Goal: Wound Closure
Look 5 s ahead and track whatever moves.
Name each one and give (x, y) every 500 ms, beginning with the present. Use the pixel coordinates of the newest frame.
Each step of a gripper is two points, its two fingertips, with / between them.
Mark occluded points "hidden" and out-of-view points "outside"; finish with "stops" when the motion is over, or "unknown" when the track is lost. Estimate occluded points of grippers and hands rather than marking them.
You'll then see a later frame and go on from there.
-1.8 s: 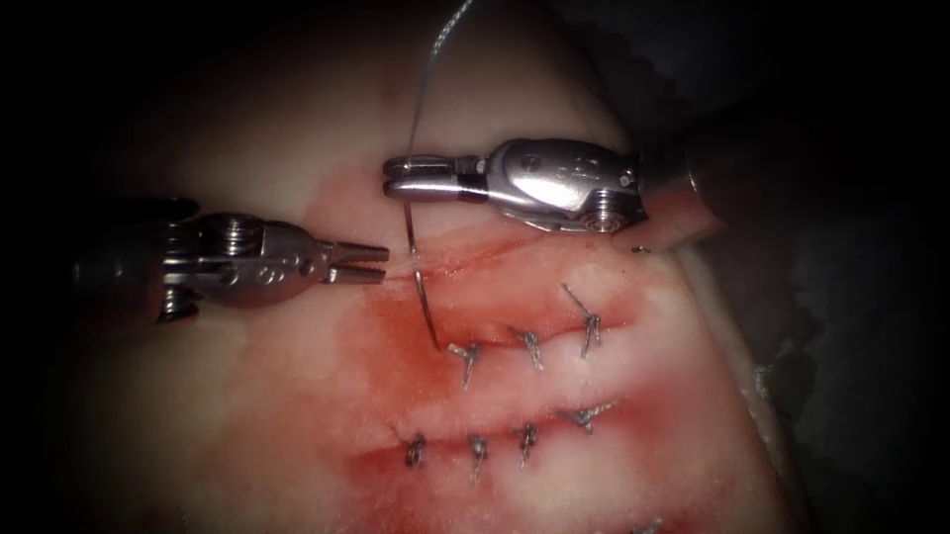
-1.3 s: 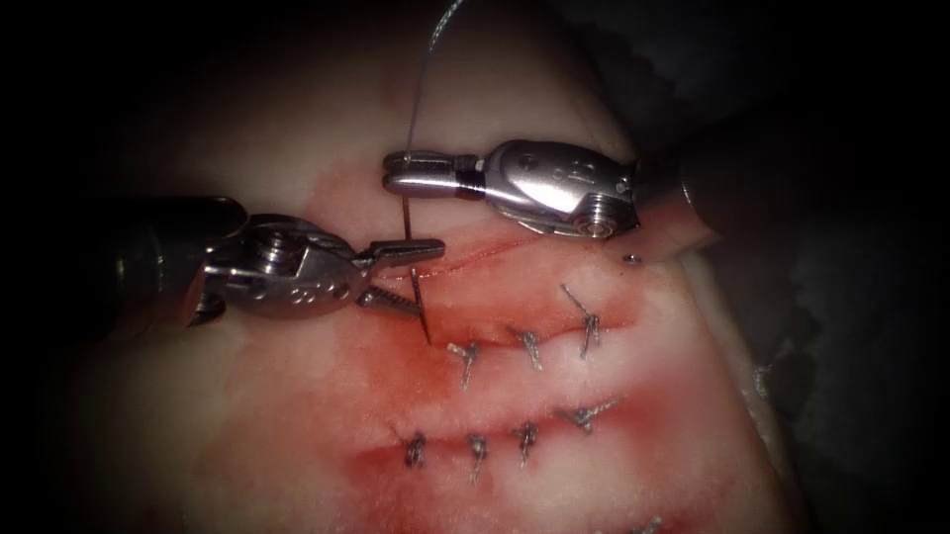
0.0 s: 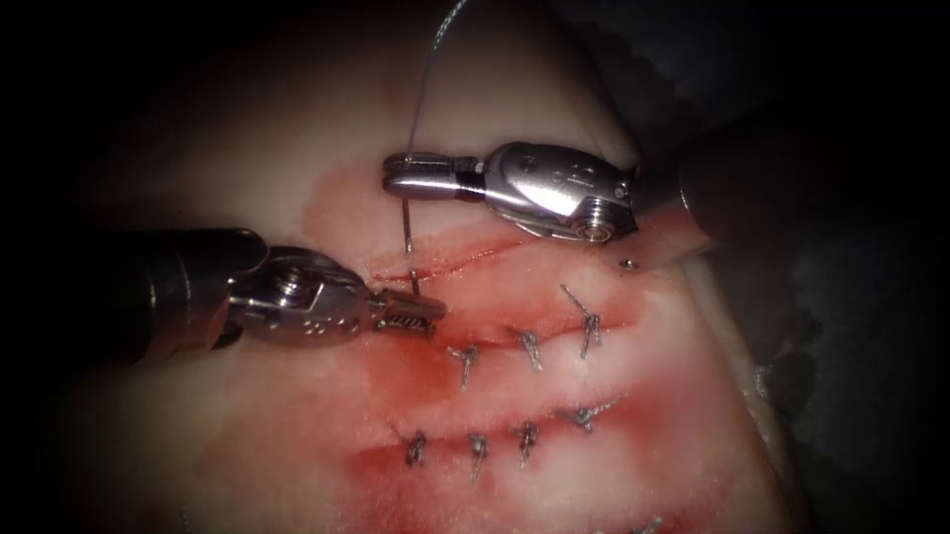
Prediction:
curved suture needle: (411, 258) (408, 274) (418, 288) (376, 210) (301, 71) (384, 217) (424, 264) (441, 304) (441, 305) (441, 275) (440, 209)
braided suture thread: (427, 62) (401, 82) (446, 92) (447, 127) (419, 178) (460, 139) (468, 136) (469, 136) (468, 136) (462, 143) (448, 155)
left gripper: (444, 309)/(433, 329) (454, 326)/(450, 344) (455, 274)/(454, 285) (401, 176)/(403, 189) (310, 47)/(315, 70) (436, 309)/(430, 329) (458, 360)/(447, 385) (468, 397)/(455, 421) (466, 367)/(438, 439) (402, 297)/(375, 377) (348, 264)/(347, 279)
right gripper: (384, 163)/(383, 184) (411, 107)/(389, 190) (437, 95)/(404, 177) (474, 67)/(423, 143) (518, 28)/(445, 95) (522, 157)/(487, 203) (496, 214)/(484, 264) (444, 229)/(446, 272) (422, 221)/(425, 251) (419, 189)/(418, 206) (435, 112)/(429, 131)

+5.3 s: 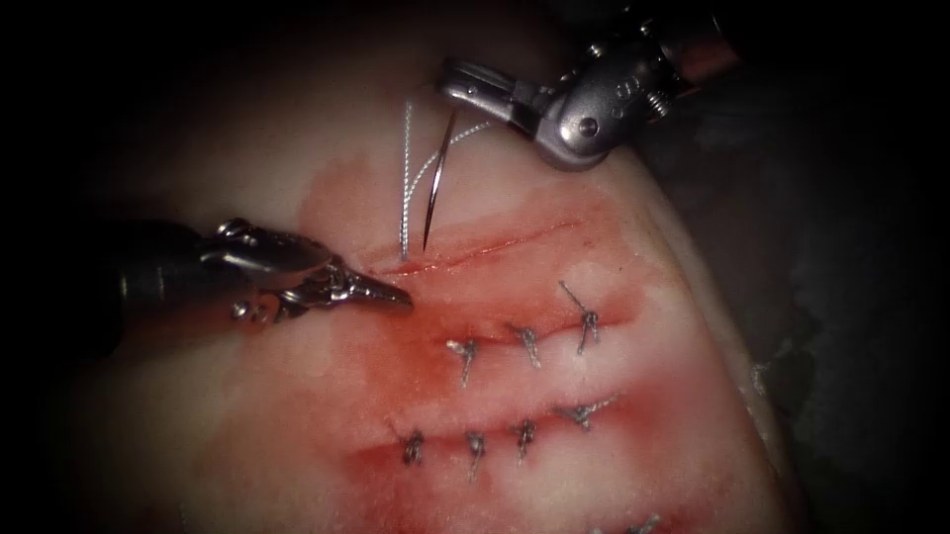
curved suture needle: (439, 166) (445, 175) (430, 164) (426, 165) (424, 177) (426, 175) (407, 193) (419, 194) (412, 200) (405, 205) (399, 209)
braided suture thread: (441, 157) (422, 140) (419, 146) (420, 162) (418, 169) (416, 172) (404, 177) stops
left gripper: (410, 298)/(410, 307) (414, 248)/(411, 256) (412, 254)/(408, 261) (410, 266)/(405, 273) (411, 267)/(405, 274) (393, 276)/(387, 283) stops
right gripper: (447, 65)/(439, 86) (450, 74)/(442, 96) (434, 65)/(428, 91) (423, 68)/(418, 95) (421, 84)/(415, 108) (417, 85)/(413, 108) (395, 101)/(390, 125) (405, 107)/(402, 129) (399, 109)/(395, 132) (394, 112)/(387, 134) (388, 114)/(381, 137)

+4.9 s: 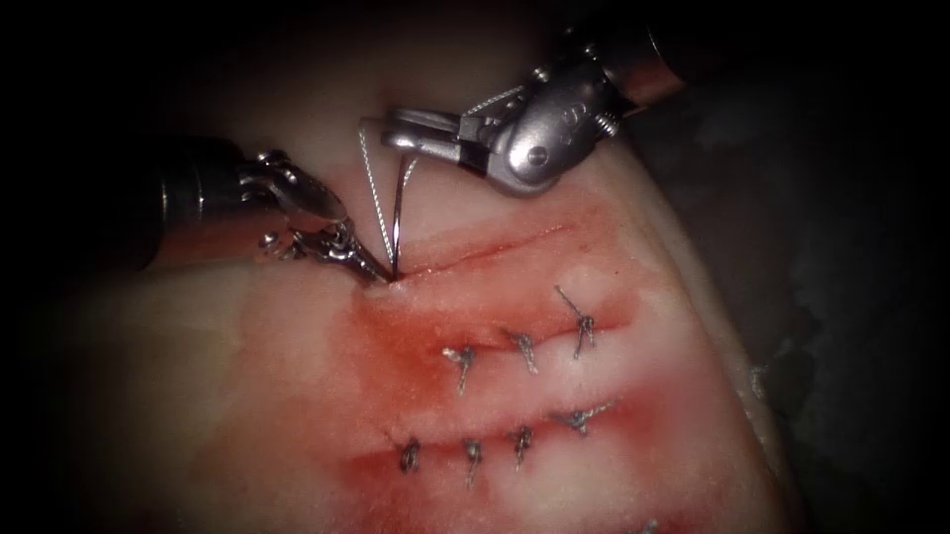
curved suture needle: (399, 209) (398, 210) (396, 211) (395, 210) (397, 202) (400, 193) (401, 190) (402, 194) (402, 197) stops
braided suture thread: (401, 182) (400, 185) (399, 188) (399, 190) (405, 188) (412, 186) (418, 187) (425, 192) (431, 197) (432, 201) (425, 195)
left gripper: (395, 277)/(387, 285) (394, 282)/(386, 290) (393, 287)/(385, 294) (389, 290)/(382, 298) (377, 287)/(370, 296) (365, 284)/(359, 295) (364, 279)/(358, 291) (379, 273)/(373, 283) (395, 267)/(389, 275) stops

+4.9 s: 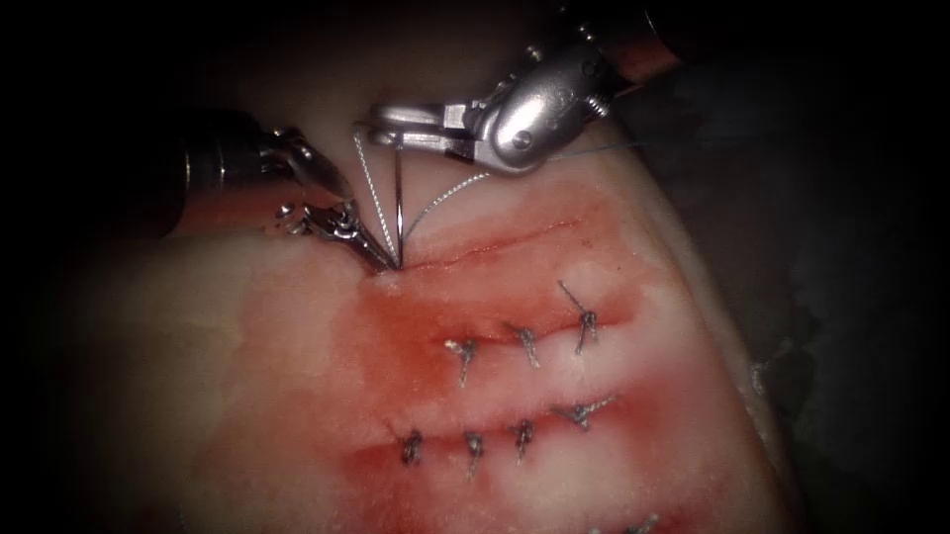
braided suture thread: (425, 196) (425, 190) (425, 193) (416, 193) (408, 193) (408, 192) (410, 192) (409, 193) stops
left gripper: (398, 266)/(390, 273) (404, 268)/(395, 276) (401, 266)/(392, 273) (395, 268)/(386, 275) (389, 270)/(380, 277) (387, 271)/(378, 278) stops

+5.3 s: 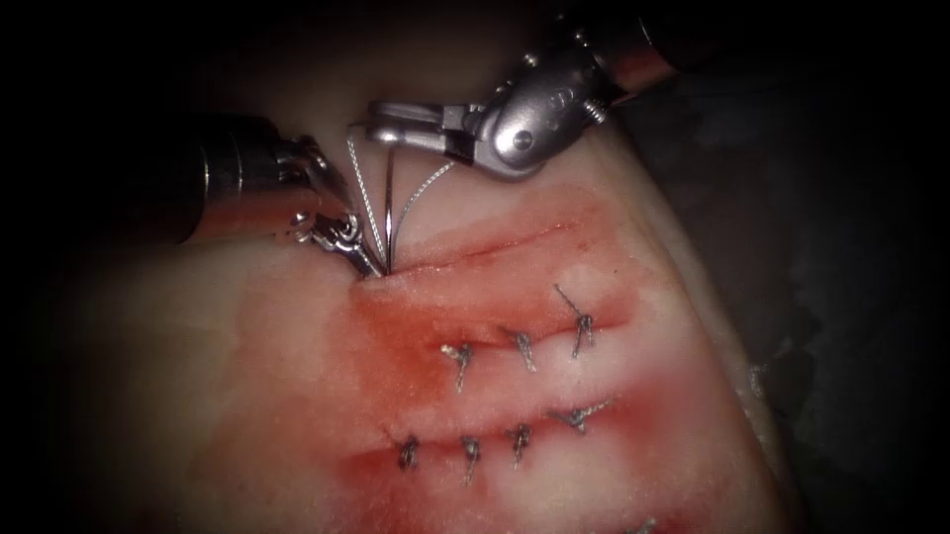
curved suture needle: (389, 200) (387, 205) (384, 213) (385, 219) (383, 224) (384, 228) (383, 225) (384, 228) (386, 233) (382, 209) (383, 211)
braided suture thread: (404, 191) (401, 195) (396, 199) (395, 202) (393, 205) (393, 208) (392, 205) (393, 206) (396, 208) (398, 193) (398, 194)
right gripper: (371, 108)/(367, 132) (368, 112)/(365, 136) (362, 120)/(359, 144) (361, 126)/(358, 149) (358, 132)/(355, 156) (358, 135)/(355, 159) (356, 131)/(353, 154) (361, 132)/(358, 156) (364, 135)/(361, 157) (370, 102)/(364, 125) (368, 105)/(363, 127)

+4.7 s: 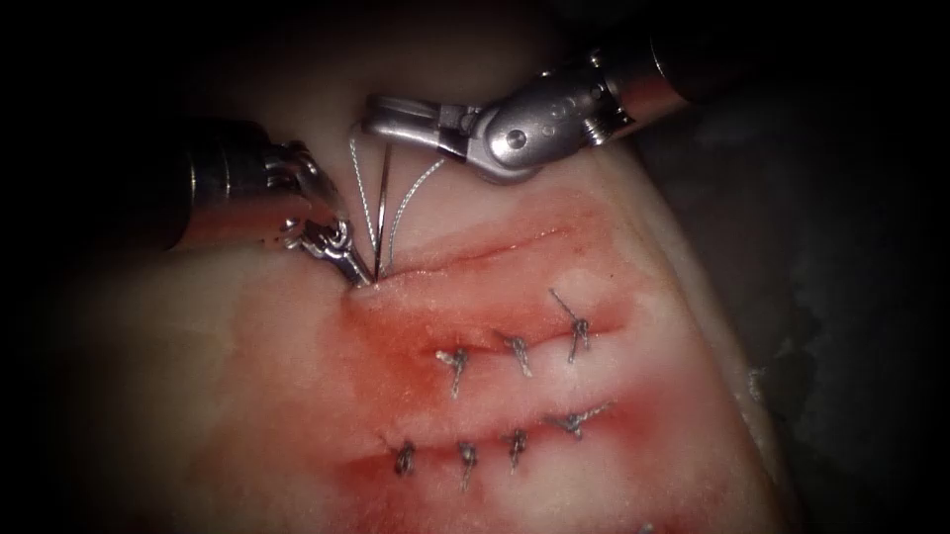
curved suture needle: (382, 209) (384, 212) (384, 217) (384, 220) (383, 223) (383, 226) (384, 230) (387, 235) (390, 228) (391, 216) (389, 217)
right gripper: (370, 102)/(364, 125) (367, 107)/(362, 129) (367, 113)/(362, 135) (367, 116)/(362, 139) (367, 120)/(362, 143) (367, 123)/(362, 146) (367, 126)/(363, 149) (373, 131)/(368, 153) (384, 121)/(377, 143) (390, 107)/(382, 128) (384, 108)/(377, 129)

